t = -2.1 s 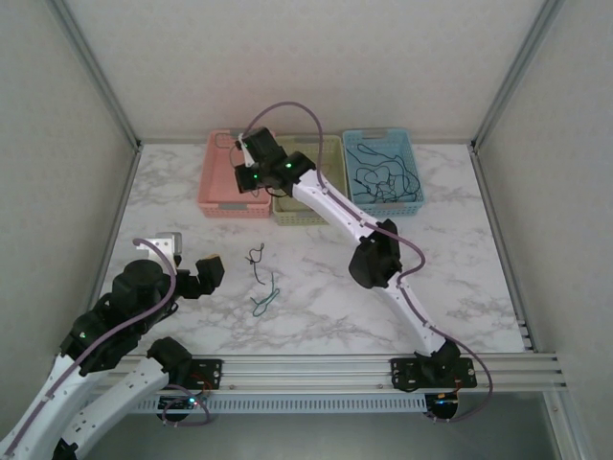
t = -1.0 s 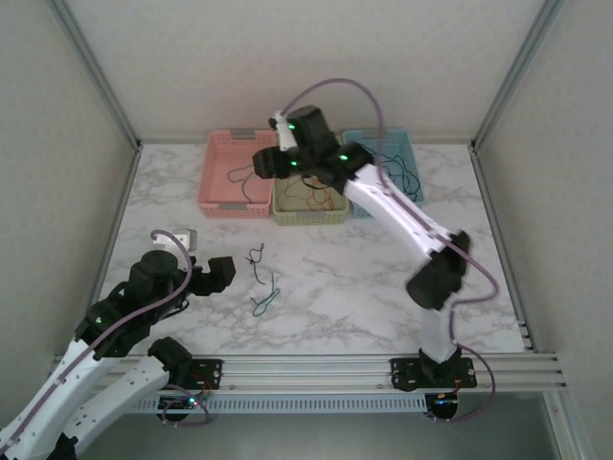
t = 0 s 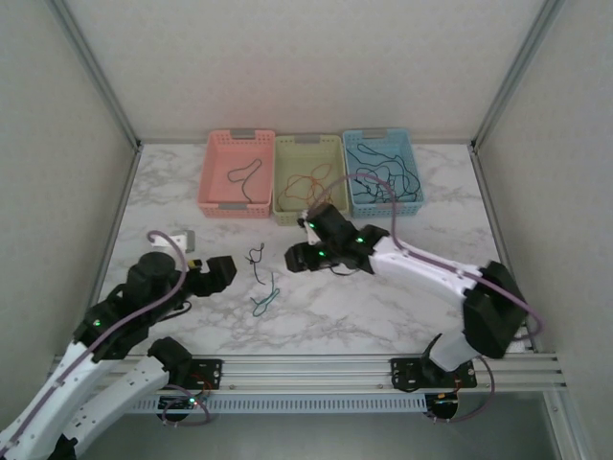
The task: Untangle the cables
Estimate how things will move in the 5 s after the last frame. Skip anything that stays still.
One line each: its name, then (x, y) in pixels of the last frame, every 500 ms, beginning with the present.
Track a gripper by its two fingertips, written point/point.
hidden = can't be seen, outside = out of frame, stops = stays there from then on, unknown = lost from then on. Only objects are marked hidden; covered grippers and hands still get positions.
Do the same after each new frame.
short black cable: (256, 260) (256, 260) (256, 260) (255, 256) (256, 259) (256, 260) (256, 260) (255, 256) (291, 208) (338, 183) (371, 194)
robot's left gripper: (200, 261)/(231, 258) (176, 259)/(211, 260) (176, 260)/(211, 261) (176, 260)/(211, 261) (176, 260)/(211, 261) (176, 260)/(211, 261) (176, 260)/(211, 261) (176, 260)/(211, 261) (176, 260)/(211, 261) (177, 260)/(212, 261) (185, 260)/(219, 261)
robot's right gripper: (290, 262)/(305, 259) (248, 250)/(265, 250) (251, 253)/(267, 254) (260, 252)/(260, 252) (255, 235)/(262, 235) (248, 248)/(267, 239) (257, 252)/(268, 242) (263, 250)/(264, 249) (280, 214)/(280, 214) (386, 168)/(386, 168) (376, 173)/(395, 176)

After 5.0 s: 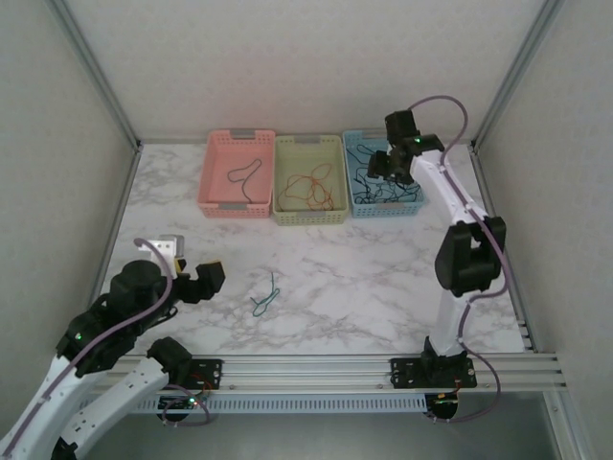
looped teal cable: (266, 298) (266, 298) (266, 298) (267, 299) (266, 284) (260, 242) (248, 199) (246, 178) (254, 184) stops
robot's left gripper: (184, 260)/(219, 261) (229, 270)/(260, 274) (259, 286)/(282, 295) (268, 291)/(281, 296) (273, 293)/(273, 293) (254, 198)/(254, 198) (250, 165)/(250, 165) (239, 165)/(258, 163) (207, 159)/(236, 154) (152, 238)/(188, 225) (156, 248)/(188, 238)
robot's right gripper: (376, 173)/(395, 176) (379, 191)/(399, 196) (380, 204)/(400, 208) (381, 204)/(401, 208) (381, 207)/(400, 211) (379, 209)/(399, 213) (380, 215)/(400, 219) (381, 218)/(400, 221) (381, 217)/(401, 221) (388, 221)/(409, 223) (409, 234)/(429, 237)

